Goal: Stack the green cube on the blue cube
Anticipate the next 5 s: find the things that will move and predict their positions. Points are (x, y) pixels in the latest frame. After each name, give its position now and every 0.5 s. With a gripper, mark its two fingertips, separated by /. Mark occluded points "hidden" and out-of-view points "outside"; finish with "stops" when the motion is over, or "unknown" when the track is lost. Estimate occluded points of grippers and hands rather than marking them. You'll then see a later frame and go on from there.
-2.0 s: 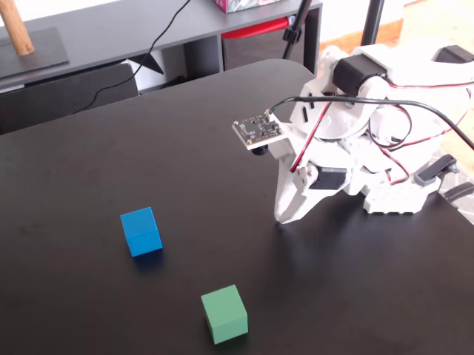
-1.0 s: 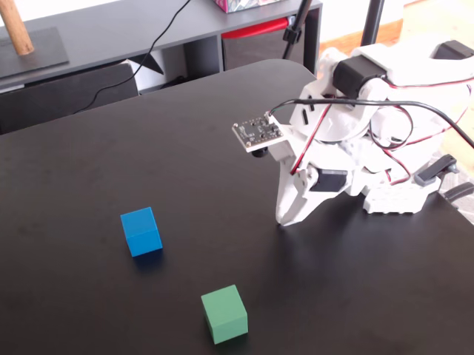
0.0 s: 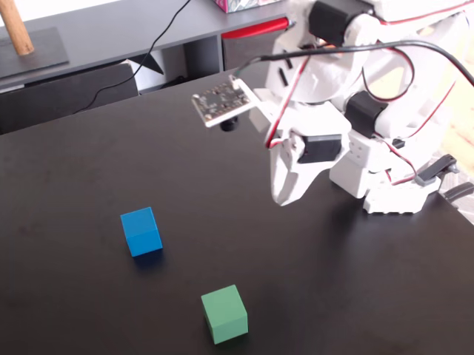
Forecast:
green cube: (224, 314) (224, 314) (224, 314) (224, 314) (224, 314) (223, 309) (231, 295) (234, 271) (202, 233) (169, 194) (140, 195)
gripper: (275, 202)/(275, 202) (265, 226)/(266, 228) (246, 258)/(260, 283) (224, 266)/(253, 340) (214, 288)/outside (211, 296)/(226, 349) (224, 297)/(229, 317) (235, 264)/(243, 284) (181, 194)/(187, 210) (158, 191)/(162, 207) (130, 206)/(132, 222)

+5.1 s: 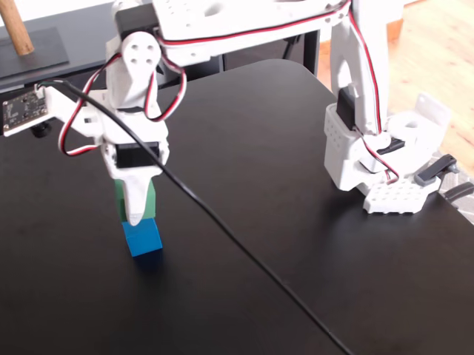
green cube: (135, 197) (138, 205) (127, 208) (127, 214) stops
gripper: (129, 206)/(131, 222) (133, 215)/(134, 231) (122, 218)/(123, 234) (124, 219)/(126, 244) (119, 219)/(120, 259) (118, 216)/(116, 256) (118, 160)/(119, 198) (211, 145)/(212, 146) (267, 170)/(267, 170) (276, 212)/(276, 212) (274, 233)/(274, 233)

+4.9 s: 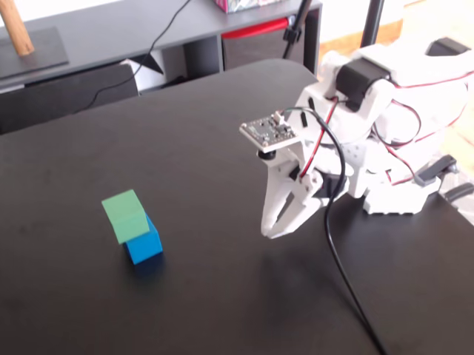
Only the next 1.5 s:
gripper: (273, 233)/(273, 233) (287, 224)/(287, 224) (288, 220)/(288, 220) (288, 220)/(288, 220)

